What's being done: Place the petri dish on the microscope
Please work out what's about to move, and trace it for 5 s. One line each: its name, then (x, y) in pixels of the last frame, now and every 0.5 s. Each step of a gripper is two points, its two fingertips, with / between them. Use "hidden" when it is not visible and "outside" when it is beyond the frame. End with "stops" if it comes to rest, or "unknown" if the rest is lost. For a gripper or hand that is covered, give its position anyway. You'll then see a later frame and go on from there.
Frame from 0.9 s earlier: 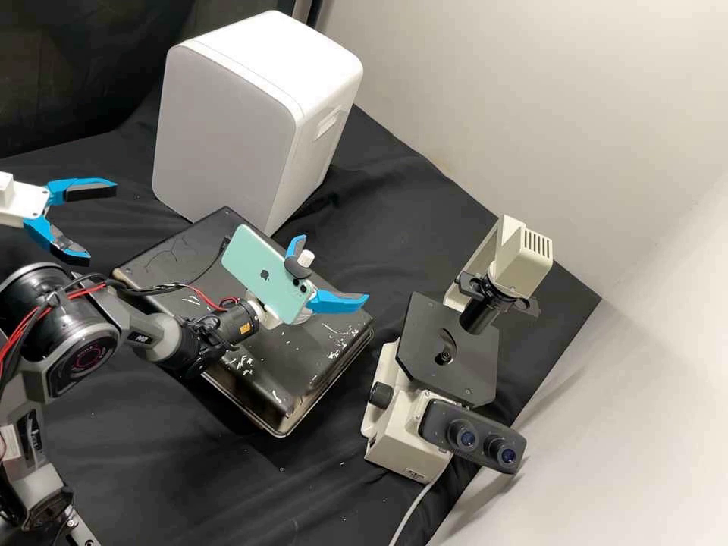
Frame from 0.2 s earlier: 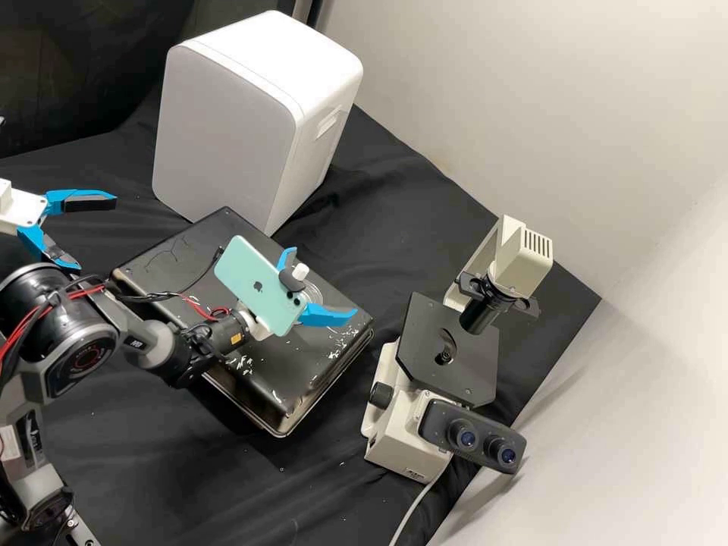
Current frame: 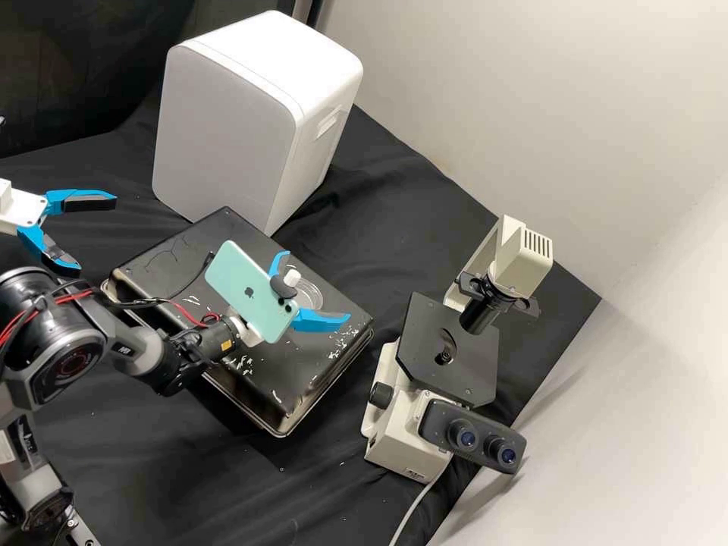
right gripper: (290, 251)/(351, 315) (277, 260)/(337, 323) (267, 267)/(329, 325) (269, 265)/(330, 323) (270, 265)/(332, 322) (286, 261)/(346, 323) (291, 259)/(351, 323) (287, 255)/(346, 316) (287, 259)/(345, 317) (290, 263)/(343, 314) (292, 265)/(344, 317)

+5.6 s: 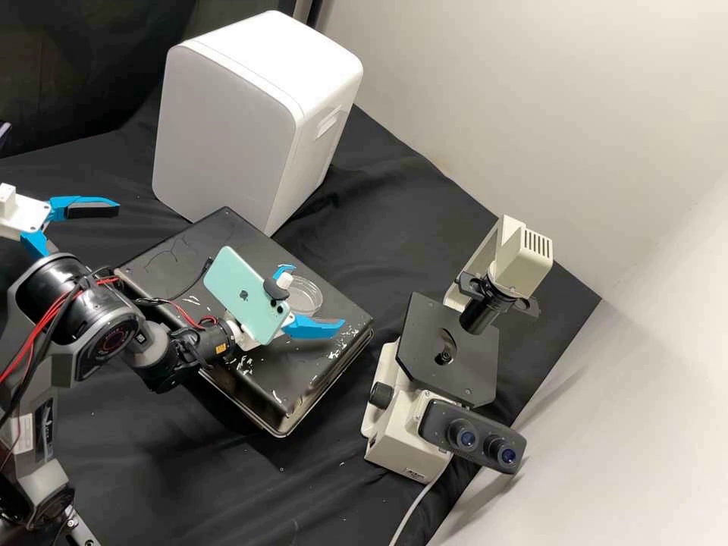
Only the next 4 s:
right gripper: (296, 267)/(346, 321) (288, 257)/(344, 313) (280, 248)/(340, 306) (278, 256)/(338, 311) (278, 257)/(338, 312) (286, 262)/(337, 311) (294, 266)/(336, 310) stops

